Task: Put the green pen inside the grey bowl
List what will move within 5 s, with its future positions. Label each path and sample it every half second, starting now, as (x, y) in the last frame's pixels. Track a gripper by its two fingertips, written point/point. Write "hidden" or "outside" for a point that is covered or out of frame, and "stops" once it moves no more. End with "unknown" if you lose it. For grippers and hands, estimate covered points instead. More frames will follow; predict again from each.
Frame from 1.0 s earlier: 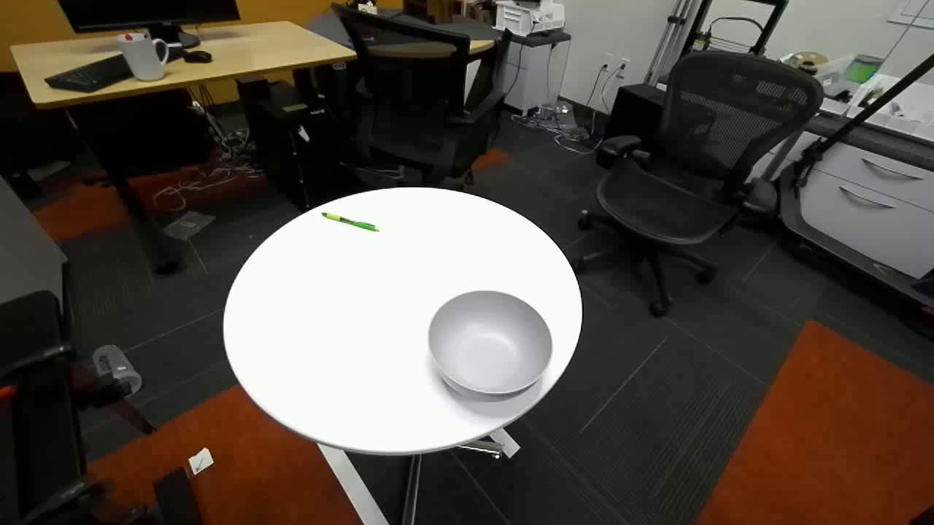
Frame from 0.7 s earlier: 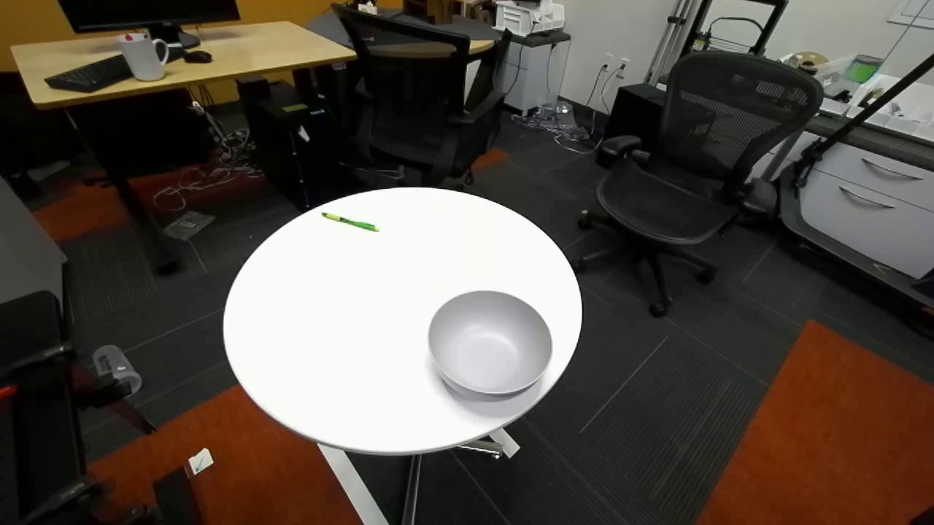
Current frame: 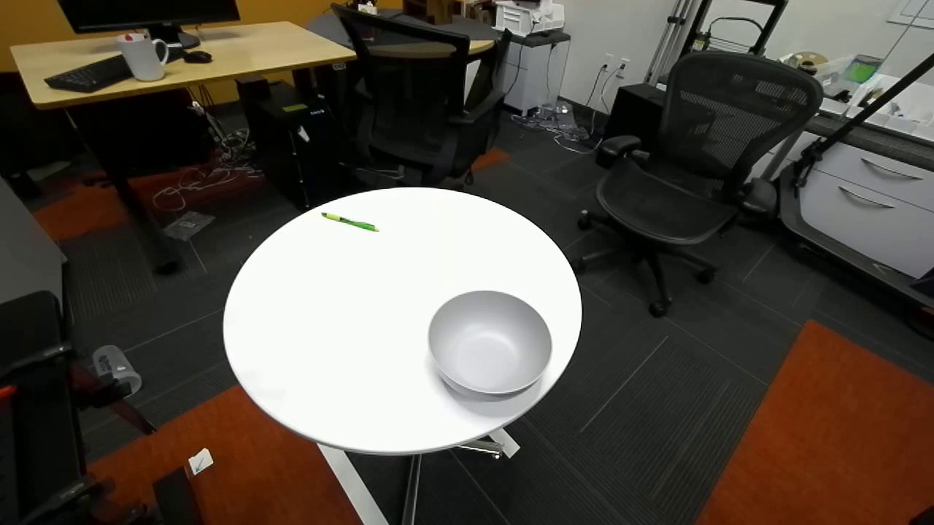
gripper: outside (185, 90)/(180, 61) (265, 123)/(263, 90) (291, 150)/(301, 121) (318, 181)/(331, 154) (336, 198)/(347, 172) (349, 215)/(360, 190) (350, 225)/(361, 200) (347, 232)/(358, 208) (348, 228)/(353, 216) (351, 220)/(352, 217)

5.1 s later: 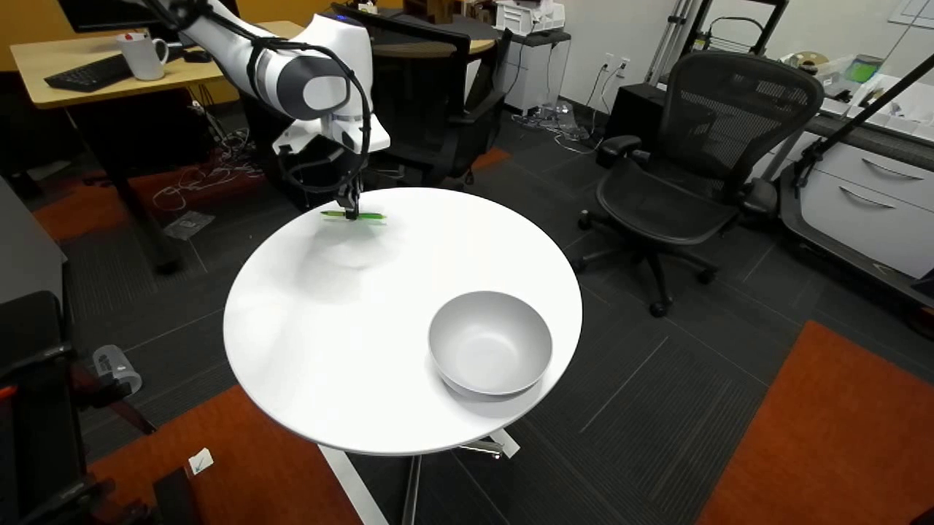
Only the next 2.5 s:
green pen: (353, 216) (389, 175) (430, 197) (463, 254) (482, 304) (487, 339)
gripper: (353, 217)/(354, 214) (387, 170)/(388, 167) (427, 192)/(429, 189) (459, 262)/(462, 258) (485, 300)/(488, 295) (494, 307)/(510, 280)

